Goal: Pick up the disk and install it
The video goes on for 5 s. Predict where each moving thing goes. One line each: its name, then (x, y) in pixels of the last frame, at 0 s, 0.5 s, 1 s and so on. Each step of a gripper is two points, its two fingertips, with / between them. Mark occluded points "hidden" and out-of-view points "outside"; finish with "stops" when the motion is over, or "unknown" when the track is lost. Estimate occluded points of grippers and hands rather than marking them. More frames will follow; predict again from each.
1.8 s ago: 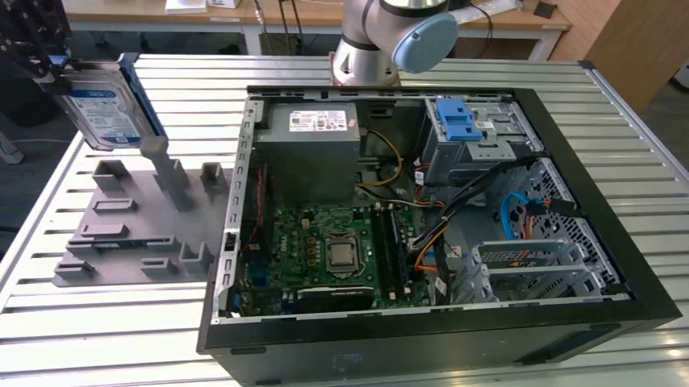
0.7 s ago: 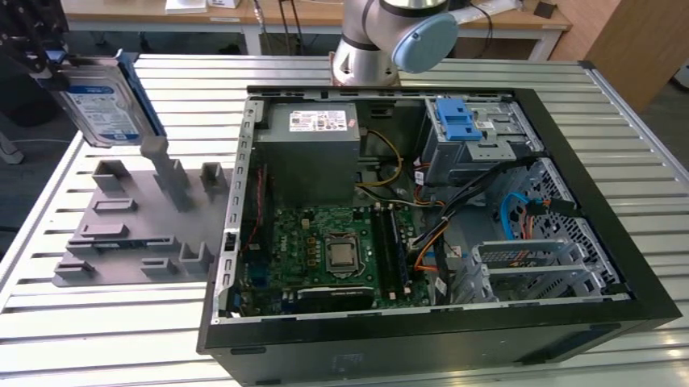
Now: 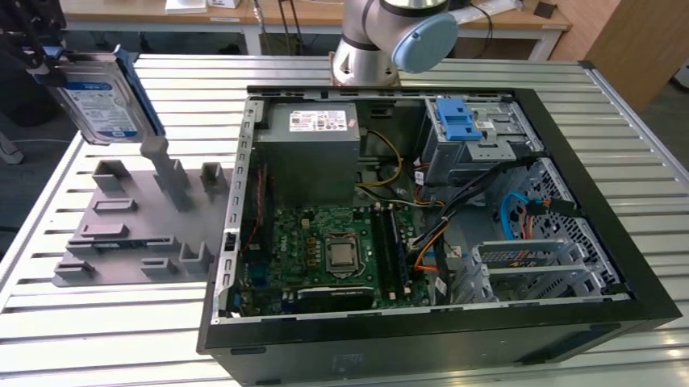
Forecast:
hard drive in blue caddy: (101, 98) (100, 95) (99, 93) (97, 92) (97, 91) (96, 89) (95, 86) (91, 82) (88, 77) (84, 72) (79, 66)
gripper: (68, 74)/(60, 88) (66, 71)/(58, 85) (64, 68)/(56, 82) (63, 66)/(54, 80) (63, 66)/(54, 80) (62, 64)/(53, 78) (60, 61)/(51, 75) (57, 57)/(48, 71) (54, 51)/(44, 65) (49, 44)/(40, 58) (44, 36)/(33, 49)

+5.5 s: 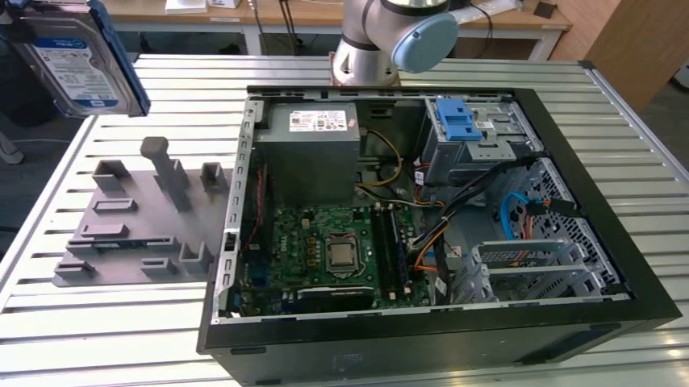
hard drive in blue caddy: (75, 60) (72, 56) (69, 52) (65, 46) (61, 39) (57, 32) (52, 24) (50, 23) (48, 24) (45, 25) (42, 22)
gripper: (39, 31)/(28, 44) (37, 29)/(26, 42) (33, 23)/(22, 36) (28, 14)/(16, 27) (22, 5)/(9, 18) outside/(2, 7) outside outside outside outside outside

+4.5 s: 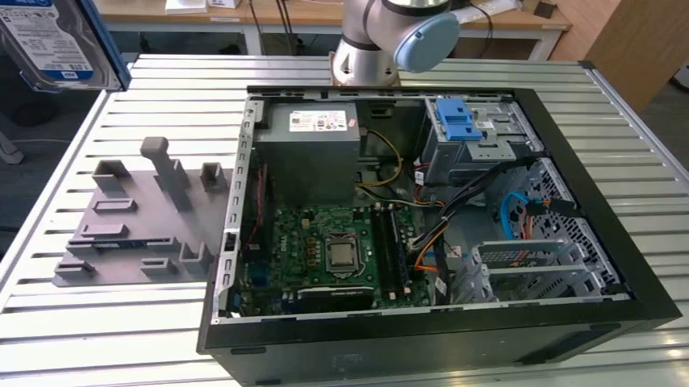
hard drive in blue caddy: (45, 25) (42, 22) (38, 23) (34, 28) (30, 33) (36, 35) (44, 36) (52, 37) (66, 38) (78, 38) (89, 39)
gripper: outside outside outside outside outside outside outside outside outside/(4, 12) outside/(21, 12) outside/(32, 13)

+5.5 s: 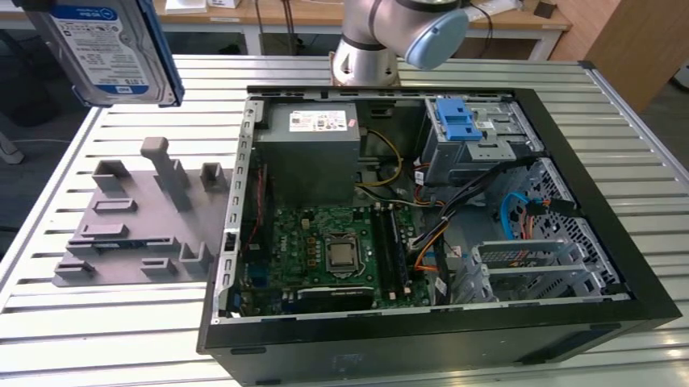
hard drive in blue caddy: (100, 39) (111, 39) (122, 39) (132, 40) (144, 40) (156, 40) (169, 40) (182, 40) (196, 41) (210, 41) (223, 41)
gripper: outside/(45, 13) outside/(58, 13) outside/(69, 13) outside/(81, 14) outside/(93, 14) outside/(107, 14) outside/(121, 14) (144, 0)/(136, 14) (159, 0)/(151, 15) (174, 1)/(167, 15) (188, 1)/(182, 15)

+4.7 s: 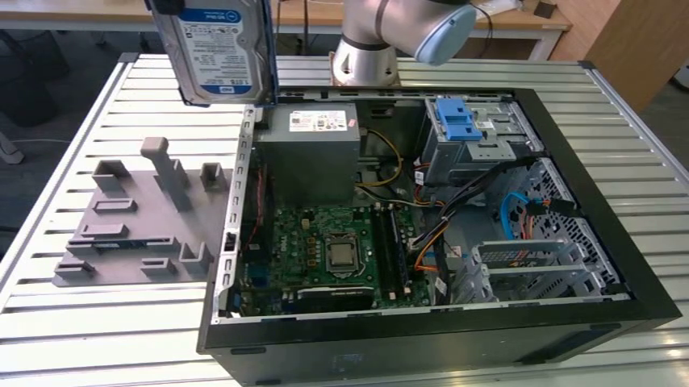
hard drive in blue caddy: (215, 41) (228, 41) (242, 41) (256, 41) (258, 45) (260, 50) (263, 54) (266, 59) (275, 60) (284, 62) (291, 63)
gripper: (180, 1)/(173, 15) (194, 1)/(188, 15) (208, 1)/(203, 15) (222, 2)/(218, 16) (227, 5)/(223, 19) (227, 10)/(223, 24) (227, 15)/(223, 30) (232, 19)/(228, 34) (246, 21)/(243, 37) (252, 21)/(249, 37) (257, 22)/(254, 38)

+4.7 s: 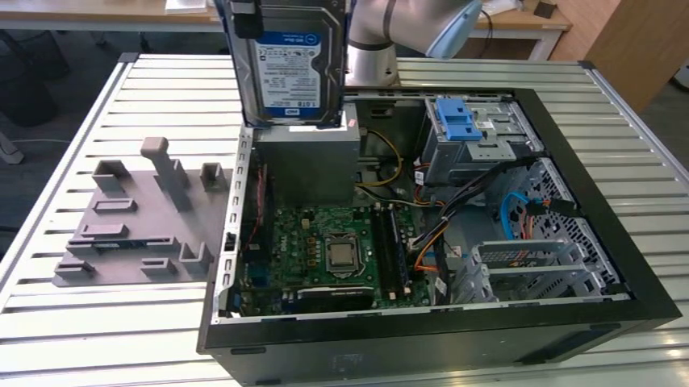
hard drive in blue caddy: (287, 62) (293, 63) (299, 64) (306, 65) (314, 67) (321, 70) (327, 73) (333, 76) (340, 79) (347, 80) (355, 82)
gripper: (254, 22)/(251, 38) (259, 23)/(256, 39) (265, 24)/(262, 40) (272, 24)/(270, 41) (282, 25)/(280, 42) (287, 27)/(286, 44) (288, 33)/(286, 50) (294, 36)/(293, 53) (304, 37)/(303, 54) (313, 39)/(312, 56) (320, 41)/(321, 59)

